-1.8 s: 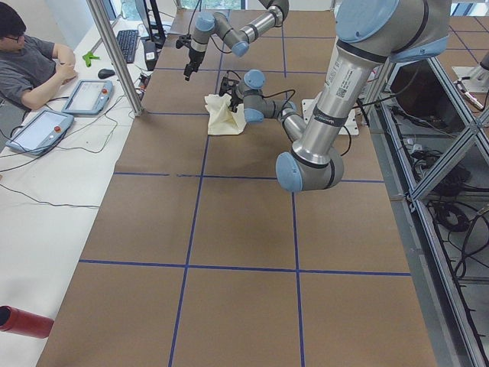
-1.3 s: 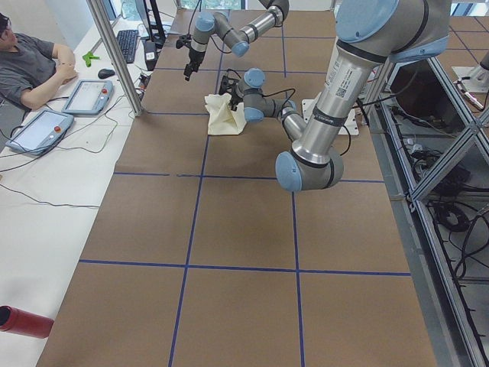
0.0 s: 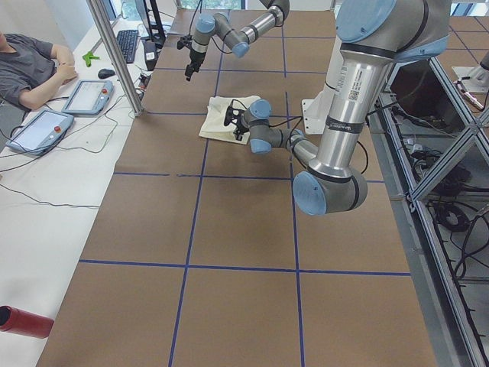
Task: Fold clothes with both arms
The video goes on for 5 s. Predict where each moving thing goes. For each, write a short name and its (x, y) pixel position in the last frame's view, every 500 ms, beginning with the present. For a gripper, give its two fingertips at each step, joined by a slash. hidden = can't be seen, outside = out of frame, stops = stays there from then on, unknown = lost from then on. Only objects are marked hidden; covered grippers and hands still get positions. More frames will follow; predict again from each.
robot's left gripper: (235, 133)/(235, 133) (236, 139)/(236, 139) (236, 142)/(236, 141) (233, 143)/(235, 134) (232, 129)/(235, 113) (238, 135)/(239, 119) (243, 140)/(245, 124) (239, 137)/(241, 121) (231, 126)/(236, 111) (213, 130)/(223, 118) (190, 161)/(208, 149)
robot's right gripper: (189, 81)/(197, 73) (189, 82)/(196, 74) (189, 82)/(196, 75) (190, 83)/(198, 75) (192, 81)/(199, 74) (193, 81)/(200, 74) (193, 81)/(200, 74) (194, 81)/(200, 74) (202, 63)/(205, 55) (213, 31)/(212, 24) (225, 10)/(223, 3)

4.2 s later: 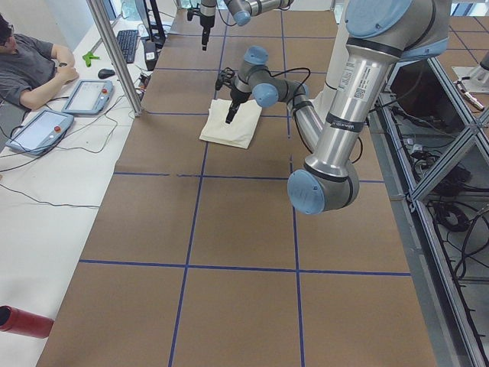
robot's left gripper: (227, 123)/(233, 110) (203, 139)/(215, 128) (191, 178)/(208, 164) (194, 226)/(208, 206) (214, 249)/(225, 224) (219, 258)/(229, 232) (229, 262)/(237, 235) (231, 261)/(238, 233) stops
robot's right gripper: (205, 51)/(207, 43) (217, 22)/(216, 15) (232, 7)/(229, 0) (248, 9)/(246, 2) (251, 9)/(249, 4) (253, 10)/(251, 5) (254, 8)/(254, 2) stops

